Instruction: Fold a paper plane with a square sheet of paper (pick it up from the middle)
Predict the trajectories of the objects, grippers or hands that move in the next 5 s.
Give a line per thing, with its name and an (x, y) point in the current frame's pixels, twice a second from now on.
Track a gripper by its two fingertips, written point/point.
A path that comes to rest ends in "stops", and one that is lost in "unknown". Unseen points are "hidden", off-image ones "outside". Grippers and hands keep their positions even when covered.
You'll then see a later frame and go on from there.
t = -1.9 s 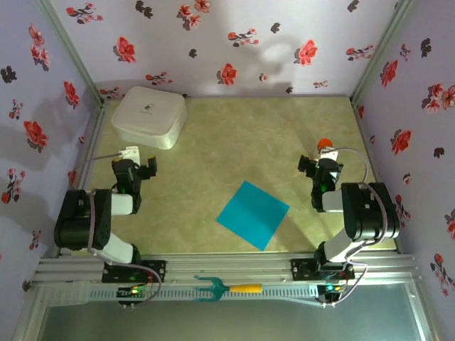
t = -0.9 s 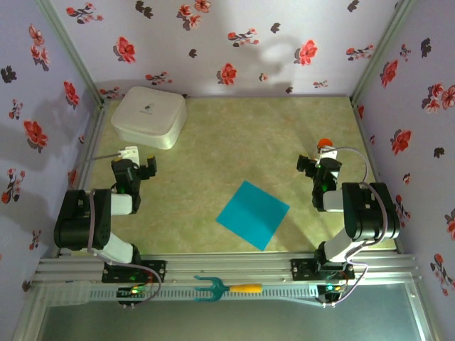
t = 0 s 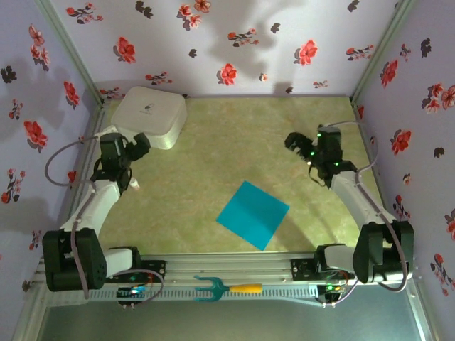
blue square sheet of paper: (253, 215) (253, 215) (253, 215) (248, 204) (246, 202) (240, 198) (238, 195) stops
robot's left gripper: (119, 150)/(141, 138) (181, 164)/(203, 164) (183, 166)/(206, 167) (174, 161)/(197, 160) (177, 162)/(199, 161) (179, 164)/(201, 162) (189, 160)/(209, 159) (224, 172)/(246, 178) (227, 179)/(249, 185) (223, 184)/(246, 189) (223, 186)/(246, 191)
robot's right gripper: (291, 139)/(309, 152) (257, 185)/(278, 194) (249, 199)/(271, 206) (237, 187)/(258, 188) (243, 192)/(265, 194) (236, 189)/(257, 191) (244, 167)/(266, 170) (282, 173)/(304, 184) (288, 179)/(310, 192) (284, 182)/(306, 194) (283, 183)/(305, 195)

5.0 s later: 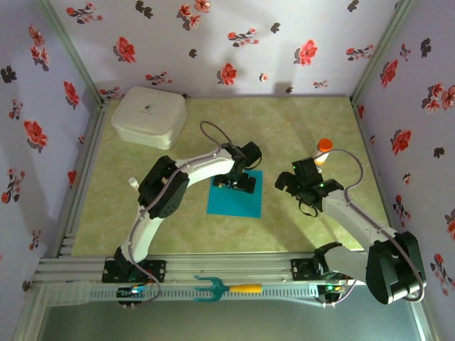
blue square sheet of paper: (235, 193) (235, 192) (235, 191) (235, 190) (239, 180) (245, 175) (251, 174) (249, 182) (244, 187) (240, 187) (240, 189)
robot's left gripper: (223, 186)/(246, 191) (223, 186)/(246, 191) (225, 186)/(244, 190) (229, 185)/(240, 188) (234, 176)/(244, 177) (243, 168)/(250, 166) (247, 168)/(253, 165) (241, 182)/(248, 178) (230, 184)/(242, 180) (225, 184)/(236, 182) (224, 184)/(235, 184)
robot's right gripper: (283, 183)/(305, 195) (283, 183)/(305, 195) (283, 183)/(305, 195) (283, 176)/(305, 189) (285, 172)/(306, 185) (282, 168)/(303, 181) (279, 168)/(298, 180) (272, 172)/(291, 184) (269, 173)/(287, 185) (265, 173)/(282, 185) (260, 179)/(276, 189)

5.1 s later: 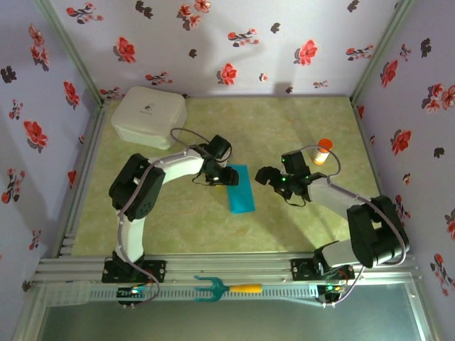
robot's right gripper: (259, 179)/(275, 188) (252, 182)/(259, 186) (248, 188)/(250, 189) (247, 190)/(247, 191) (245, 190)/(246, 191) (247, 190)/(248, 191) (246, 190)/(248, 191) (247, 190)/(248, 191) (246, 180)/(252, 184) (261, 176)/(267, 181) (260, 177)/(267, 181)

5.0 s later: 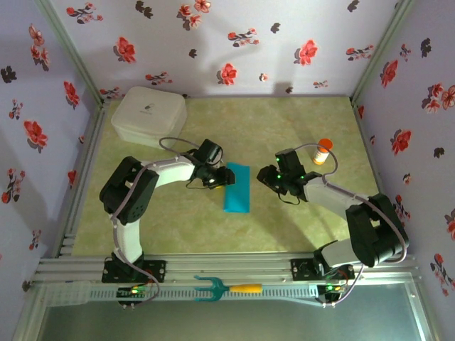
robot's right gripper: (260, 177)/(267, 181) (260, 177)/(267, 181) (260, 177)/(267, 181) (261, 178)/(268, 183) (261, 178)/(268, 183) (261, 178)/(268, 183) (260, 178)/(268, 183) (256, 186)/(257, 187) (263, 181)/(264, 182) stops

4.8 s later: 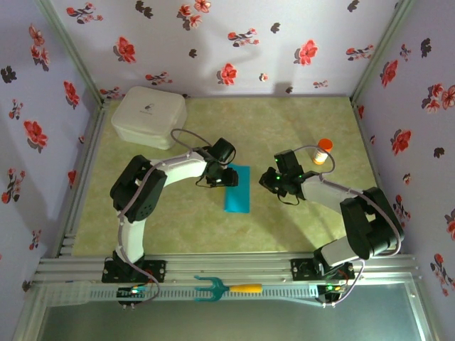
robot's right gripper: (262, 182)/(264, 183) (262, 182)/(264, 183) (262, 182)/(264, 184) (259, 182)/(261, 183) (248, 184)/(248, 184) (269, 177)/(269, 177) (268, 178)/(269, 179) (267, 179)/(267, 179) (265, 180)/(266, 180) (263, 182)/(263, 182) (261, 183)/(261, 183)

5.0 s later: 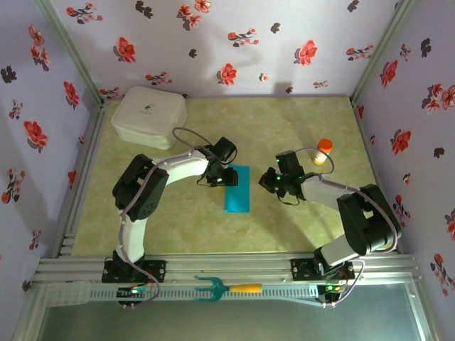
robot's left gripper: (222, 184)/(233, 184) (222, 184)/(233, 184) (223, 184)/(233, 184) (222, 184)/(233, 184) (222, 184)/(233, 184) (222, 184)/(233, 184) (222, 184)/(233, 184) (222, 184)/(234, 184) (218, 171)/(229, 170) (234, 165)/(234, 165) (234, 178)/(234, 178)
robot's right gripper: (261, 183)/(261, 183) (261, 183)/(261, 183) (255, 182)/(256, 182) (256, 182)/(257, 182) (256, 182)/(257, 182) (255, 182)/(255, 182) (245, 182)/(245, 182) stops

